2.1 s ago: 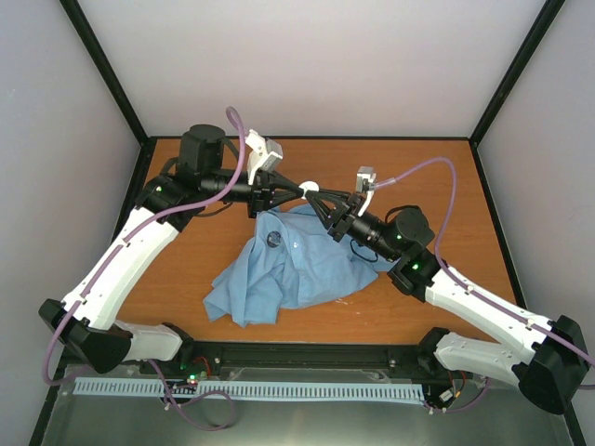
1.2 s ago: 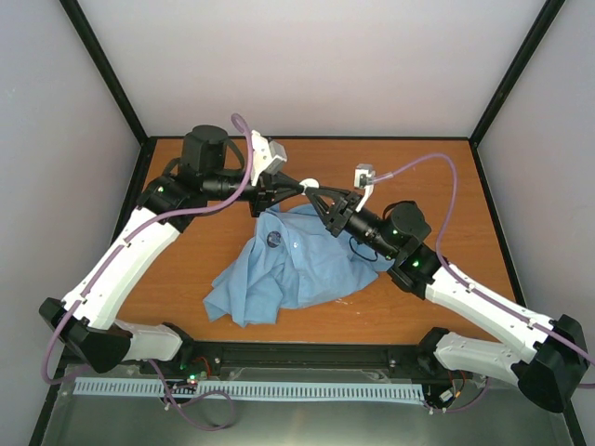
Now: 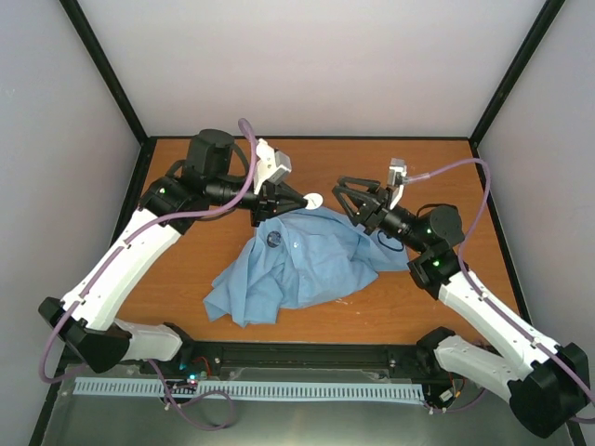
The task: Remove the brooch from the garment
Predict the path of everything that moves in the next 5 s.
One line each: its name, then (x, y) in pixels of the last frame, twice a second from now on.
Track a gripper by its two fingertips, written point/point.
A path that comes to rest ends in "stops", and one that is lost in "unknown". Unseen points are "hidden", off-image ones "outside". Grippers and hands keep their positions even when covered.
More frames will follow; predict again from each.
light blue shirt: (299, 262) (299, 262) (299, 262) (299, 262) (298, 261) (287, 258) stops
round white brooch: (313, 201) (315, 206) (347, 186) hidden hidden hidden hidden hidden hidden hidden hidden
round dark blue brooch with white back: (273, 239) (273, 239) (273, 239) (273, 239) (269, 238) (252, 233) (249, 231) (249, 229) (251, 230) (254, 231) (257, 233)
robot's left gripper: (306, 202)/(306, 203) (309, 207)/(309, 208) (295, 193)/(304, 218) (255, 231)/(271, 252) (250, 250)/(253, 253) (225, 232)/(226, 233) (227, 225)/(227, 226) (229, 217)/(229, 218) (232, 217)/(232, 218) (234, 217)/(234, 217) (243, 223)/(243, 224)
robot's right gripper: (334, 189)/(339, 180) (322, 205)/(321, 198) (340, 178)/(341, 178) (399, 213)/(400, 214) (409, 220)/(409, 220) (403, 225)/(404, 226) (400, 224)/(401, 224) (406, 224)/(407, 224) (413, 224)/(415, 224) (396, 227)/(413, 227) (316, 201)/(330, 192)

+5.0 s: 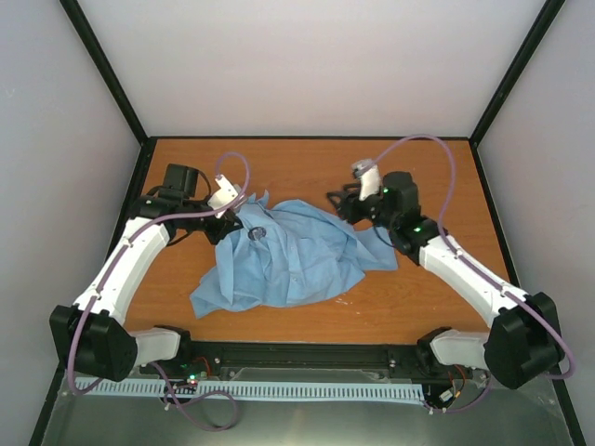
light blue shirt: (286, 256) (286, 256) (286, 259) (286, 260) (286, 260) (286, 259) (286, 259) (286, 261) (285, 264) (286, 272) (286, 272)
round dark blue brooch with white back: (257, 233) (256, 234) (254, 236) (254, 232) (255, 231) (252, 229) (250, 225) (263, 225) (277, 227) (279, 235) (278, 238)
robot's left gripper: (242, 223)/(242, 224) (243, 223)/(244, 223) (230, 199)/(244, 224) (242, 223)/(247, 253) (245, 228)/(248, 247) (247, 232)/(248, 243) (247, 232)/(248, 232) (258, 218)/(258, 219) (271, 228)/(271, 229) (273, 236)/(273, 237) (273, 238)/(273, 239)
robot's right gripper: (328, 195)/(343, 188) (261, 238)/(266, 224) (257, 231)/(257, 231) (259, 225)/(259, 225) (261, 227)/(261, 227) (258, 225)/(258, 226) (256, 223)/(256, 224) (275, 210)/(279, 213) (292, 229)/(295, 217) (285, 240)/(285, 226) (282, 242)/(282, 234)

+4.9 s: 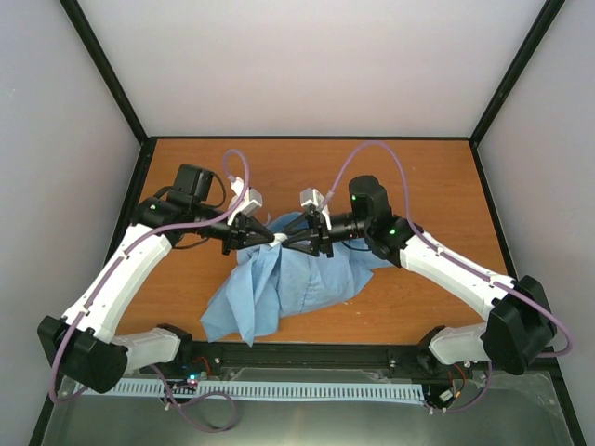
light blue shirt: (286, 272) (286, 272) (286, 272) (286, 272) (286, 272) (286, 271) (287, 267) (287, 263) (287, 258) stops
round dark blue brooch with white back: (278, 238) (279, 237) (280, 236) (279, 233) (277, 231) (278, 229) (281, 222) (283, 214) (286, 206) stops
robot's left gripper: (273, 238)/(273, 239) (272, 231)/(274, 247) (269, 232)/(272, 247) (272, 231)/(274, 241) (273, 232)/(274, 238) (273, 235)/(274, 236) (280, 192)/(280, 193) (279, 196)/(280, 197) (281, 210)/(281, 210) stops
robot's right gripper: (282, 245)/(282, 232) (281, 237)/(281, 236) (286, 236)/(286, 235) (285, 234)/(285, 234) (282, 233)/(282, 232) (283, 231)/(283, 230) (300, 204)/(307, 187) (308, 203)/(316, 185) (296, 215)/(299, 200) (291, 211)/(293, 204) (287, 208)/(288, 205)

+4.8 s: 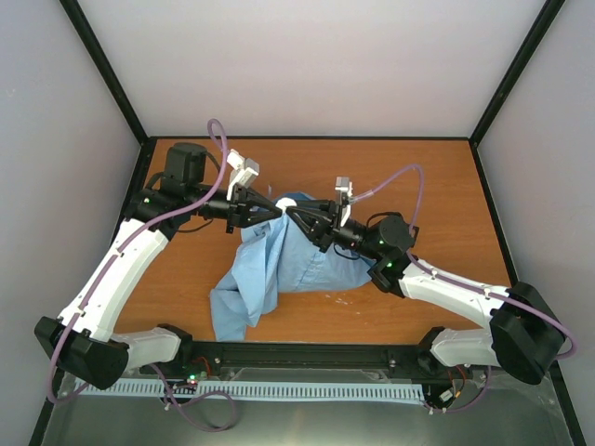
round dark blue brooch with white back: (285, 204) (284, 204) (284, 204) (286, 204) (291, 205) (294, 201) (288, 191) (284, 184) (282, 170) (289, 163) (298, 184)
robot's left gripper: (281, 212)/(281, 213) (280, 212)/(280, 212) (279, 212)/(280, 213) (284, 211)/(284, 212) (283, 209)/(283, 210) (287, 206)/(288, 207) (282, 196)/(283, 197) (279, 196)/(279, 197) (273, 178)/(274, 179) (282, 144)/(283, 145) (293, 190)/(294, 191)
robot's right gripper: (287, 209)/(289, 204) (286, 207)/(287, 205) (284, 207)/(285, 206) (289, 206)/(290, 205) (285, 206)/(289, 202) (300, 213)/(312, 197) (292, 216)/(300, 207) (287, 213)/(287, 212) (287, 215)/(287, 214) (303, 193)/(315, 186) (324, 208)/(339, 185)

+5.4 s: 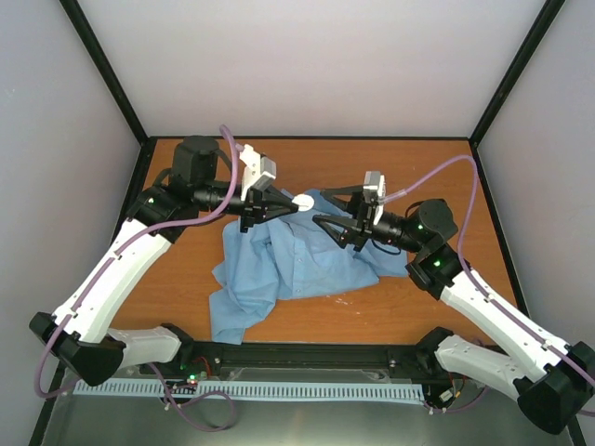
robot's right gripper: (315, 217)/(322, 193) (302, 219)/(304, 205) (303, 216)/(305, 204) (304, 209)/(305, 204) (301, 202)/(302, 198) (300, 197)/(302, 193) (303, 192)/(306, 188) (303, 189)/(310, 181) (305, 189)/(313, 180) (307, 190)/(315, 181) (328, 184)/(341, 171)

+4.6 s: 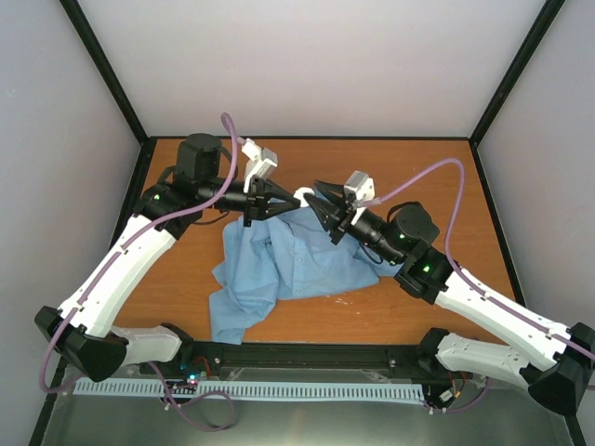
round dark blue brooch with white back: (304, 197) (298, 201) (276, 205) (274, 203) (276, 202) (311, 201) (413, 205) hidden hidden (408, 234) (408, 234)
robot's left gripper: (299, 204)/(299, 205) (292, 205)/(293, 206) (269, 202)/(269, 202) (268, 199)/(268, 199) (269, 198)/(269, 198) (265, 158)/(270, 186) (198, 149)/(226, 173) (174, 177)/(203, 186) (173, 182)/(202, 188) (172, 181)/(202, 186) (168, 185)/(198, 188)
robot's right gripper: (308, 192)/(317, 182) (327, 186)/(342, 173) (302, 189)/(314, 185) (283, 196)/(289, 196) (278, 198)/(281, 198) (304, 188)/(305, 188) (422, 218)/(423, 219) (414, 228)/(414, 229) (409, 231)/(411, 234) (412, 213)/(427, 225) (422, 203)/(455, 216)

